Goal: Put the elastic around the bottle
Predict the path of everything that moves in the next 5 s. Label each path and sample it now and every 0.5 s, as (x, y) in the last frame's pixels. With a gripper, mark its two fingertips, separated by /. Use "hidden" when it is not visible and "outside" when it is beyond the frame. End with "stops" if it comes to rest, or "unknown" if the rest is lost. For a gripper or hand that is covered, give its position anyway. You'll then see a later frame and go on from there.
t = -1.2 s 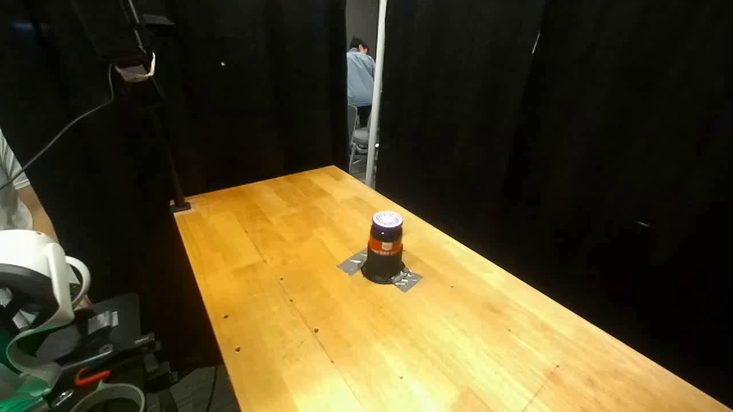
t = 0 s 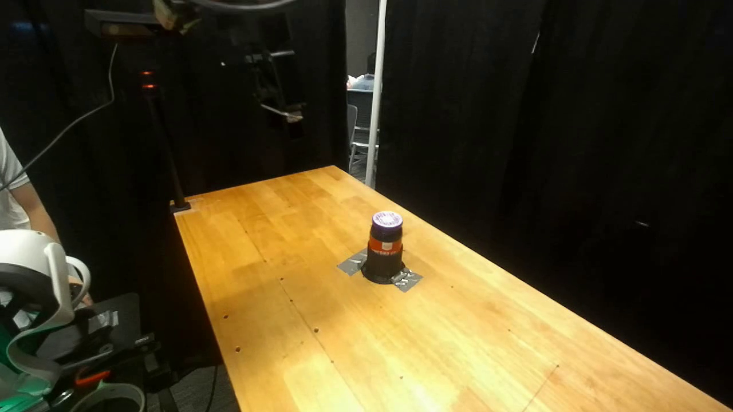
white elastic band: (283, 112) (333, 144) (384, 177) (400, 196) (410, 213) (408, 224) (402, 228) (394, 228) (387, 229) (383, 227) (380, 232)
gripper: (298, 138)/(278, 128) (377, 179)/(352, 167) (401, 199)/(377, 184) (415, 210)/(392, 195) (423, 228)/(400, 211) (424, 239)/(402, 221) (419, 244)/(400, 225) (403, 243)/(386, 225) (396, 244)/(381, 226) (372, 243)/(360, 223) (362, 245)/(352, 225)

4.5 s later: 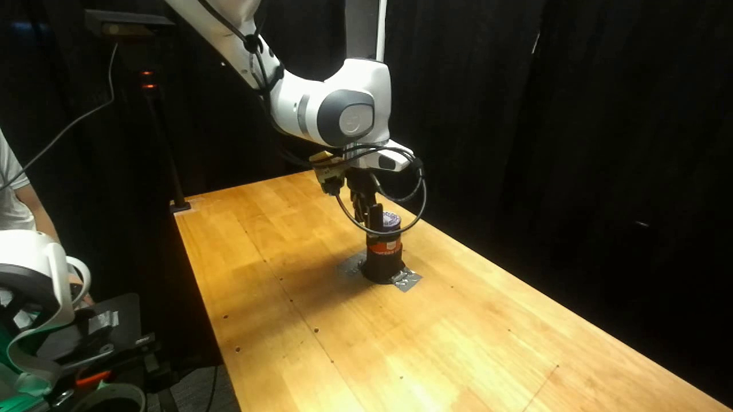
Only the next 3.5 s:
gripper: (371, 243)/(359, 222) (362, 245)/(352, 227) (353, 241)/(349, 235) (353, 232)/(352, 230) (362, 230)/(361, 229) (357, 224)/(356, 222) (354, 219)/(353, 218) (354, 216)/(354, 215)

